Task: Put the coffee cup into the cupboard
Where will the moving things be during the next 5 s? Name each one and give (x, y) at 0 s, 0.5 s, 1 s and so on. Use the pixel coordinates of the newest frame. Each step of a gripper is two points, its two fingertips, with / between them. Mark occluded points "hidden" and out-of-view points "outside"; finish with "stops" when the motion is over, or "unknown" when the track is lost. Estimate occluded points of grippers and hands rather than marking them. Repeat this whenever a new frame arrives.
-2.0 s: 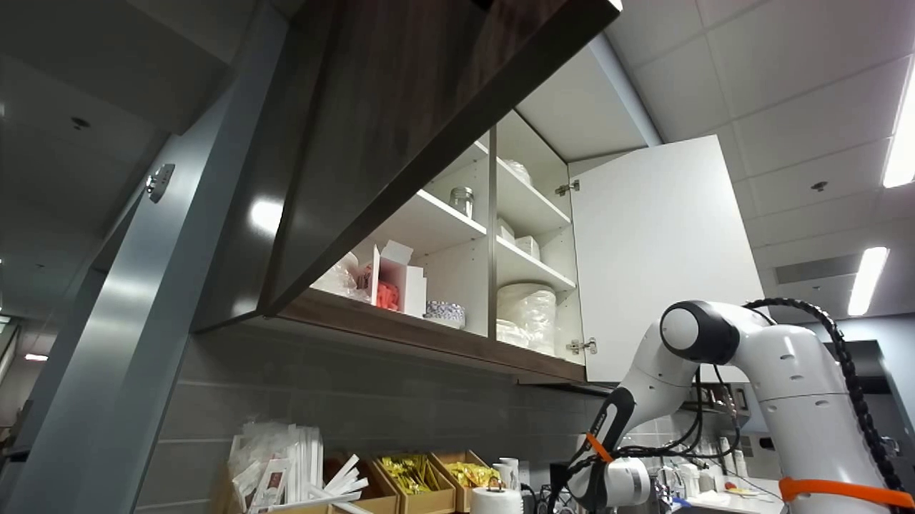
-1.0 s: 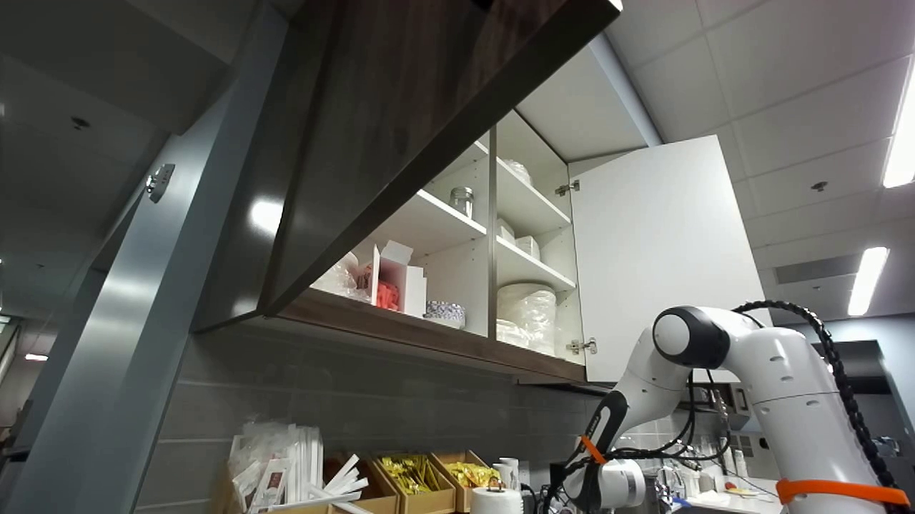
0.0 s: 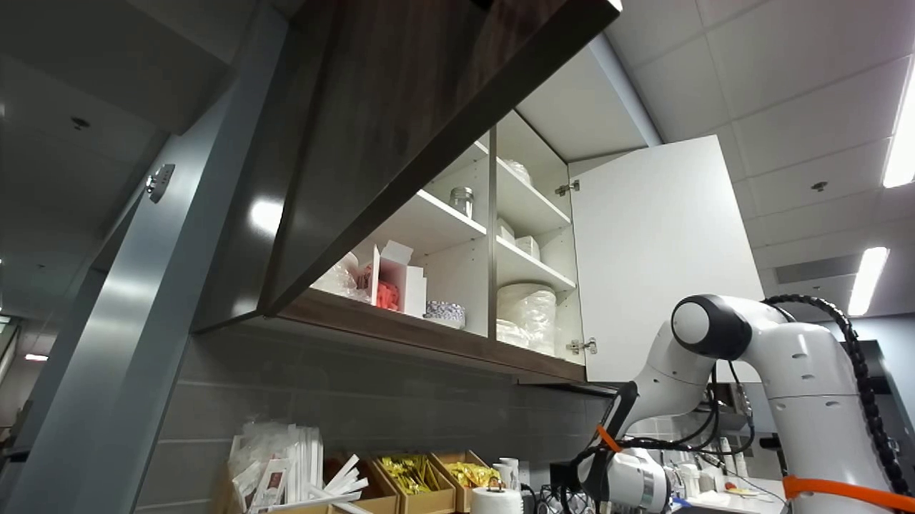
patterned paper coffee cup: hidden hidden hidden hidden hidden hidden hidden hidden hidden (568, 483) (565, 462)
gripper: outside outside outside outside outside outside outside outside outside (582, 490)/(563, 487) (574, 452)/(556, 449)

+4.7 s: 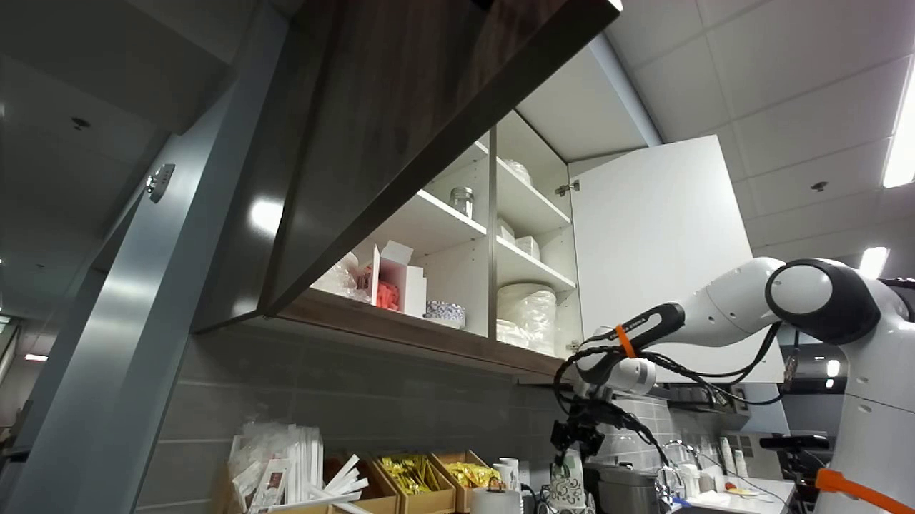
patterned paper coffee cup: (568, 483) (563, 444) (558, 405) (554, 378) (553, 375) (552, 338) (545, 310) (529, 297) (516, 294) (510, 297) (506, 300)
gripper: (577, 469)/(559, 466) (573, 435)/(556, 431) (570, 399)/(553, 394) (565, 371)/(549, 365) (565, 372)/(548, 366) (563, 335)/(549, 328) (558, 307)/(546, 300) (540, 296)/(527, 288) (525, 294)/(513, 286) (518, 298)/(506, 291) (516, 299)/(503, 292)

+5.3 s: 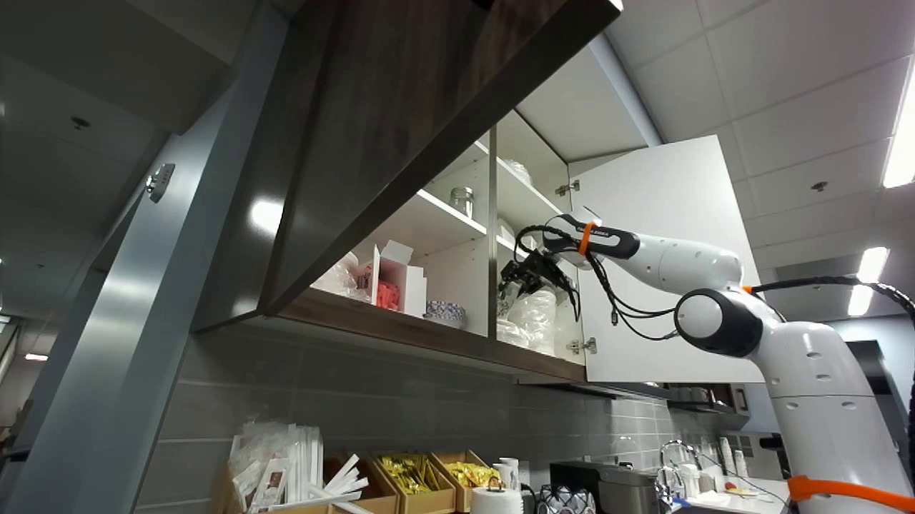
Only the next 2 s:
gripper: (514, 299)/(500, 292) (509, 300)/(495, 293) (511, 300)/(491, 289) (514, 297)/(493, 287) (533, 296)/(512, 287)

